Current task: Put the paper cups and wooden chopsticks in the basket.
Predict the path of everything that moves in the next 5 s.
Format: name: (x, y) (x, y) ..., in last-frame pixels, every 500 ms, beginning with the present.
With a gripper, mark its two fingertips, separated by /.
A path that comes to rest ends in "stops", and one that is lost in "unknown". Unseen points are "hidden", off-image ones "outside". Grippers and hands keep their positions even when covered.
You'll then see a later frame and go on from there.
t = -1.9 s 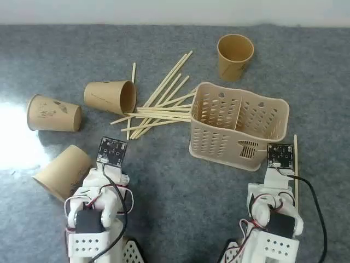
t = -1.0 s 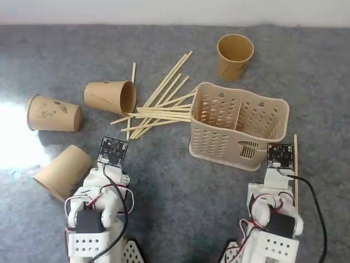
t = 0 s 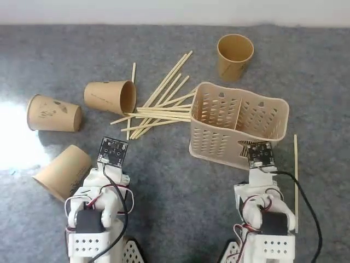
left gripper: (109, 176)/(115, 178) (109, 176)/(115, 178) (109, 176)/(115, 178) (109, 176)/(115, 178) (112, 177)/(117, 178) (125, 179)/(130, 180) (117, 175)/(123, 176) (110, 171)/(115, 172) stops
right gripper: (251, 178)/(256, 178) (255, 171)/(260, 170) (259, 164)/(264, 163) (269, 172)/(274, 172) (281, 180)/(286, 181) (302, 188)/(307, 190) outside outside outside outside outside

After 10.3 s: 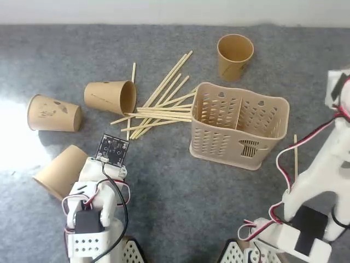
brown paper cup: hidden (322, 76) (305, 97) (280, 91) (279, 96) (282, 100) (284, 105) (287, 98) (290, 92) (289, 89) (280, 94)
right gripper: outside (301, 72)/(335, 68) (279, 97)/(319, 88) (263, 95)/(295, 84) (263, 98)/(294, 88) (267, 105)/(298, 96) (270, 111)/(301, 104) (270, 100)/(301, 94) (269, 89)/(302, 83) (266, 85)/(299, 79) (258, 93)/(290, 85)

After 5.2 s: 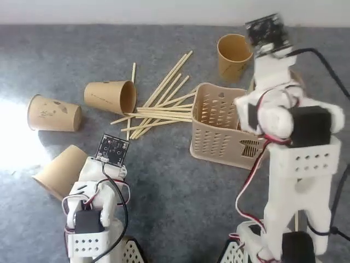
brown paper cup: (276, 95) hidden hidden hidden hidden (262, 121) stops
right gripper: (255, 96)/(287, 88) (254, 98)/(282, 90) (252, 100)/(279, 92) (250, 102)/(279, 93) (253, 104)/(282, 95) (319, 116)/(345, 112) (309, 142)/(332, 141) (305, 153)/(326, 153) (301, 165)/(319, 164) (293, 155)/(311, 154) (292, 153)/(308, 152)

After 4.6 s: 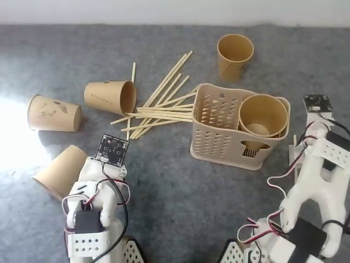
wooden chopstick: (296, 184) (296, 184) hidden hidden (295, 182) hidden (321, 166) (328, 152) (321, 131) (311, 100) (290, 64)
left gripper: (108, 169)/(113, 170) (108, 169)/(113, 170) (108, 169)/(113, 170) (108, 169)/(113, 170) (108, 169)/(113, 170) (108, 169)/(113, 170) (108, 169)/(113, 170) (108, 169)/(116, 168) (105, 156)/(123, 151) (97, 127)/(123, 123) (111, 112)/(134, 112)
right gripper: (291, 152)/(309, 151) (293, 153)/(308, 152) (287, 156)/(302, 155) (289, 159)/(299, 158) (291, 159)/(298, 159) (307, 154)/(313, 153) (319, 139)/(325, 139) (327, 120)/(333, 120) (319, 98)/(325, 98) (308, 69)/(314, 68) (284, 43)/(292, 40)

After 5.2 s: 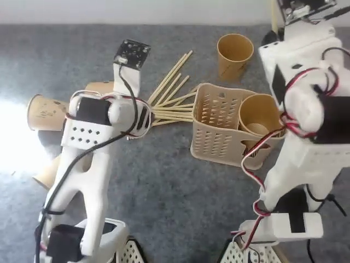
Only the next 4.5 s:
wooden chopstick: (279, 48) (246, 34) (227, 35) (223, 52) (223, 67) (222, 80) (219, 92) (213, 99) (208, 104) (208, 104)
left gripper: (122, 110)/(142, 112) (114, 128)/(132, 129) (116, 137)/(133, 139) (117, 139)/(133, 140) stops
right gripper: (271, 33)/(281, 30) (239, 11)/(250, 8) (222, 3)/(232, 1) (221, 21)/(228, 21) (222, 40)/(228, 40) (221, 54)/(234, 53) (244, 65)/(262, 64) (281, 72)/(301, 71) (305, 82)/(326, 81) (278, 102)/(298, 101)

